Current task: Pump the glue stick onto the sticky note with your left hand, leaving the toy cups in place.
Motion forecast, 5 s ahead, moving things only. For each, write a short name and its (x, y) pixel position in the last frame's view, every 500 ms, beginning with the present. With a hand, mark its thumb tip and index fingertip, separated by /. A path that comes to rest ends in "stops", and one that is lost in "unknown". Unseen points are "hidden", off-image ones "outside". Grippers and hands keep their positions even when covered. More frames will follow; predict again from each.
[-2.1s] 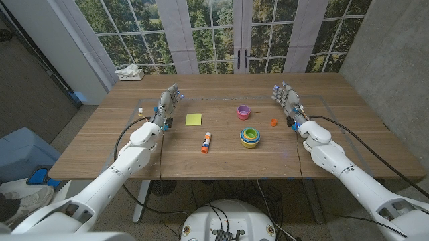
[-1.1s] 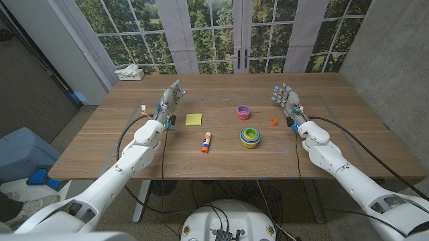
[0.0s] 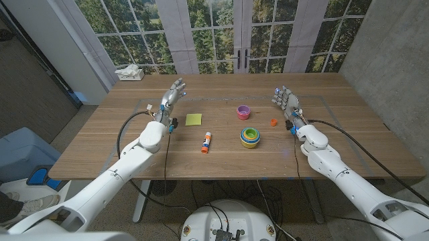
left robot hand: (186, 93)/(182, 78) (192, 95)/(184, 76) (198, 91)/(193, 78) (202, 97)/(202, 80) (202, 102)/(207, 83) (203, 108)/(213, 88) (204, 115)/(220, 95) (203, 122)/(223, 106) (202, 127)/(223, 116) (200, 132)/(221, 127) (196, 135)/(217, 132)
right robot hand: (276, 90)/(284, 86) (277, 90)/(284, 87) (279, 91)/(286, 87) (281, 91)/(289, 88) (282, 92)/(290, 89) (284, 93)/(292, 90) (286, 94)/(294, 92) stops

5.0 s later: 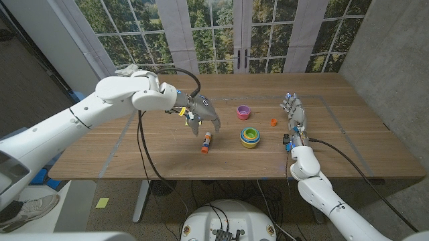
left robot hand: (196, 135)/(217, 132) (195, 138)/(212, 135) (194, 139)/(210, 138) (196, 140)/(210, 140) (197, 142)/(211, 142) (199, 144)/(211, 143) (201, 145)/(212, 145) (203, 144)/(213, 145) (203, 142)/(214, 145) (204, 141)/(214, 143) (206, 138)/(216, 142)
right robot hand: (288, 95)/(295, 94) (286, 94)/(294, 93) (286, 93)/(294, 91) (286, 92)/(293, 90) (286, 92)/(293, 89) (286, 91)/(293, 88) stops

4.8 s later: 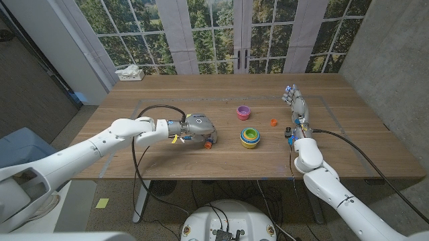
white and orange glue stick: (208, 139) (210, 137) (212, 123) (212, 116) (211, 113) (207, 108) (203, 106) (198, 105) (194, 104) (190, 103) (187, 103)
left robot hand: (205, 139)/(215, 143) (206, 137)/(217, 140) (208, 125)/(217, 125) (210, 120)/(218, 117) (208, 117)/(217, 111) (205, 112)/(212, 105) (202, 110)/(207, 102) (198, 110)/(202, 101) (193, 109)/(197, 100) (190, 108)/(192, 99) (187, 107)/(189, 99)
right robot hand: (288, 88)/(294, 84) (286, 88)/(293, 85) (286, 88)/(292, 84) (284, 88)/(291, 84) (281, 88)/(287, 84) (277, 88)/(283, 85) (272, 89)/(278, 87) (267, 91)/(271, 88) (260, 92)/(262, 89) (253, 95)/(253, 91) (249, 97)/(246, 92)

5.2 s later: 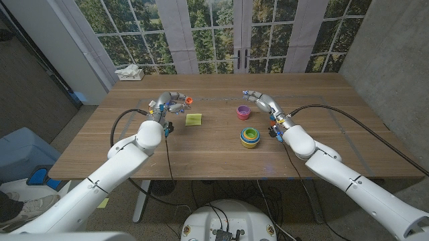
right robot hand: (247, 98)/(243, 92) (241, 101)/(237, 94) (235, 103)/(231, 96) (230, 105)/(225, 97) (224, 106)/(220, 98) (220, 107)/(215, 100) (216, 109)/(210, 102) (211, 111)/(207, 105) (208, 113)/(204, 107) (207, 115)/(203, 110) (206, 118)/(202, 112)

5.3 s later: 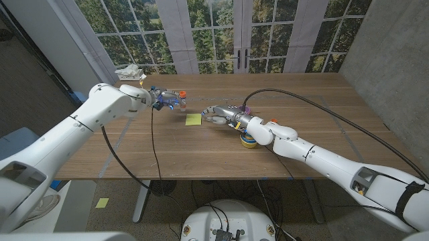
left robot hand: (180, 101)/(182, 97) (181, 101)/(183, 97) (181, 100)/(183, 97) (181, 101)/(183, 98) (181, 102)/(183, 99) (182, 103)/(184, 100) (184, 105)/(186, 102) stops
right robot hand: (205, 119)/(202, 114) (204, 121)/(200, 116) (203, 122)/(199, 117) (202, 124)/(197, 119) stops

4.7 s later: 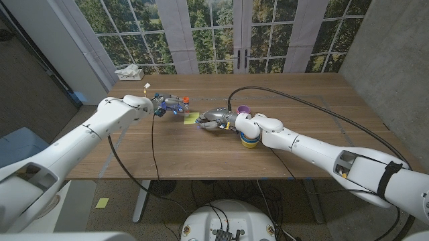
white and orange glue stick: (186, 107) (187, 108) (187, 110) (186, 111) (188, 112) (190, 114) (192, 117) (190, 115) (188, 110) (187, 100) (187, 96)
left robot hand: (184, 107)/(186, 103) (184, 108)/(187, 104) (184, 110)/(187, 106) (184, 112)/(186, 107) (185, 113)/(188, 108) (188, 116)/(190, 110) (189, 119)/(191, 113) (187, 117)/(189, 111) (185, 111)/(187, 105) (186, 103)/(187, 96) (186, 100)/(187, 92)

